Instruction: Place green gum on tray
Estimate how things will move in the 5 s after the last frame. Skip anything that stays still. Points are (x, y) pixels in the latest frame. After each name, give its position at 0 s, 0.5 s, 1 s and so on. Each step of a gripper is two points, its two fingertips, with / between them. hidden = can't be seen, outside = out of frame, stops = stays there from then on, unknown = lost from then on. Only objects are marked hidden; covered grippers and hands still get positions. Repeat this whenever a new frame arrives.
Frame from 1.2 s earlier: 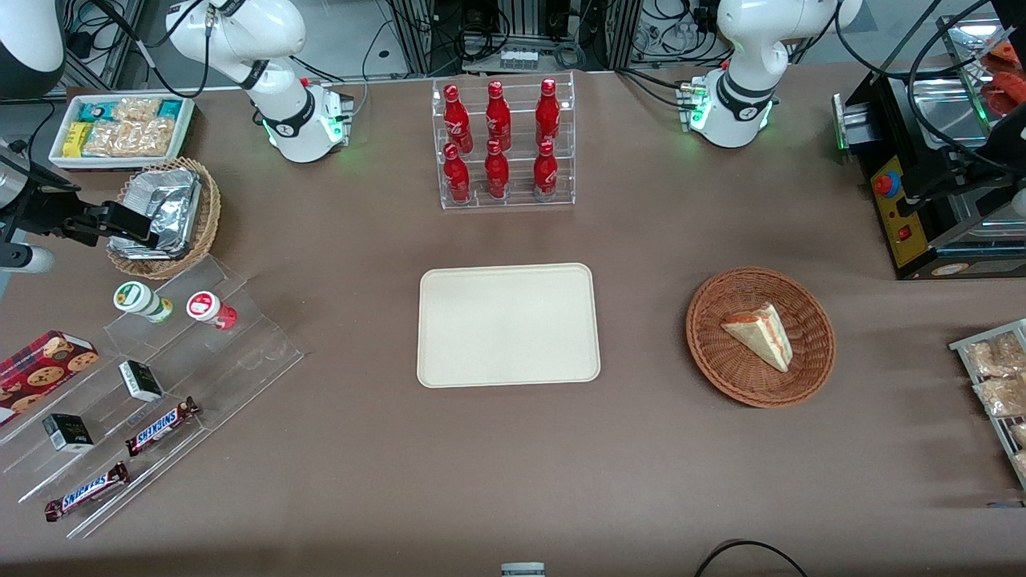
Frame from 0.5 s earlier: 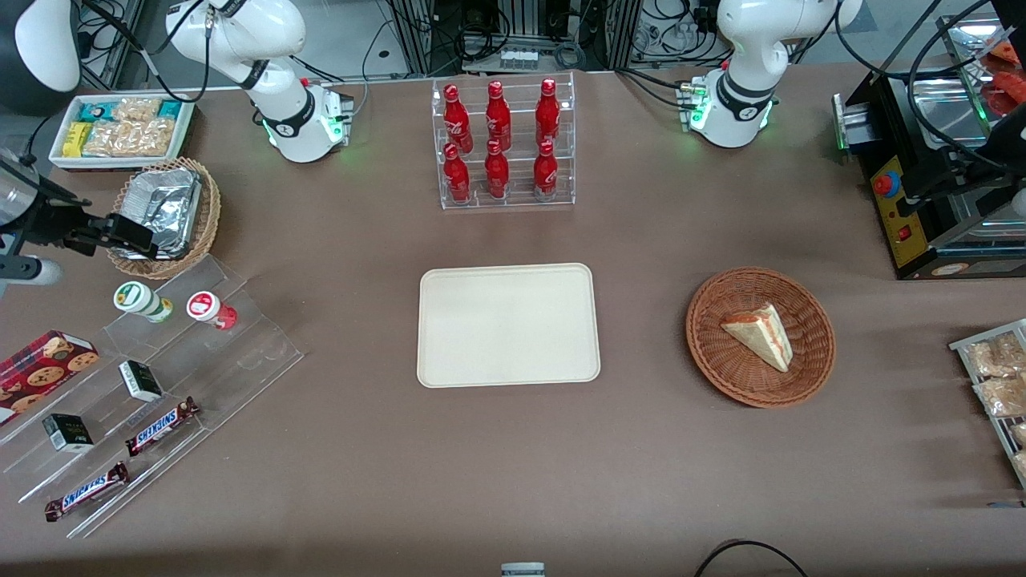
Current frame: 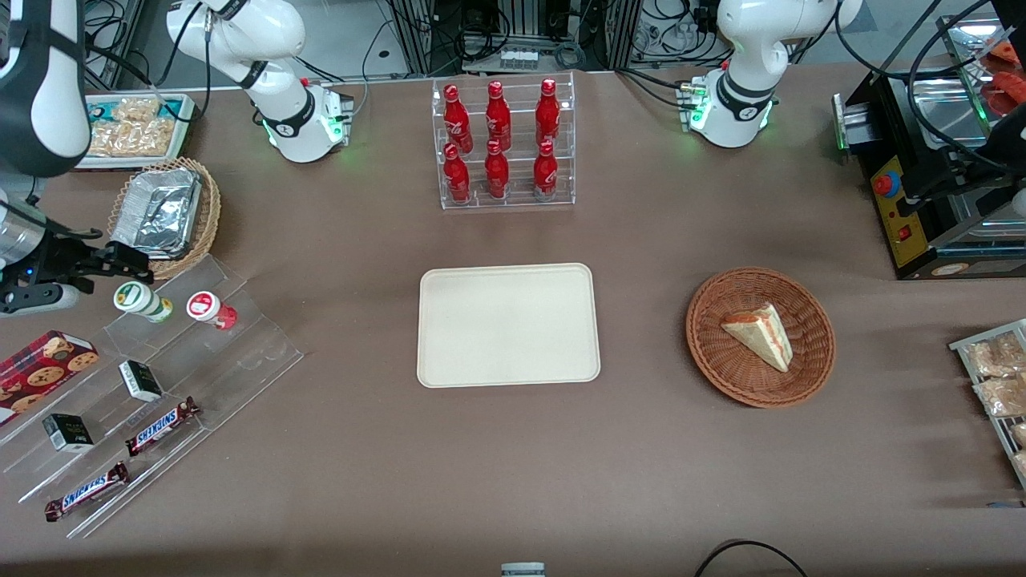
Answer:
green gum container: (143, 301) (143, 301) (143, 301) (143, 301) (143, 301) (139, 301) (170, 298) (218, 294) hidden hidden hidden
gripper: (95, 288)/(150, 279) (92, 306)/(144, 286) (93, 306)/(140, 281) (108, 309)/(154, 285) (116, 309)/(159, 286) (124, 307)/(152, 292) (110, 304)/(141, 287) (191, 296)/(223, 282) (318, 289)/(350, 281) (425, 296)/(454, 294) (482, 311)/(509, 311)

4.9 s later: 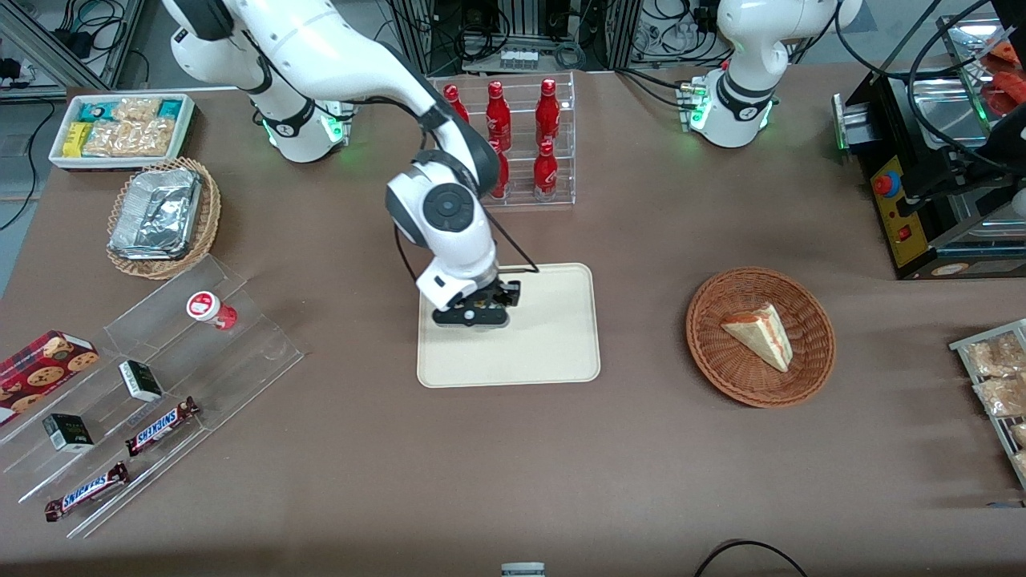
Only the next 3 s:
gripper: (477, 309)/(504, 309) (489, 316)/(514, 316) (485, 315)/(520, 316) (455, 313)/(501, 315) (329, 287)/(381, 286) (209, 265)/(261, 265) (133, 264)/(184, 268)

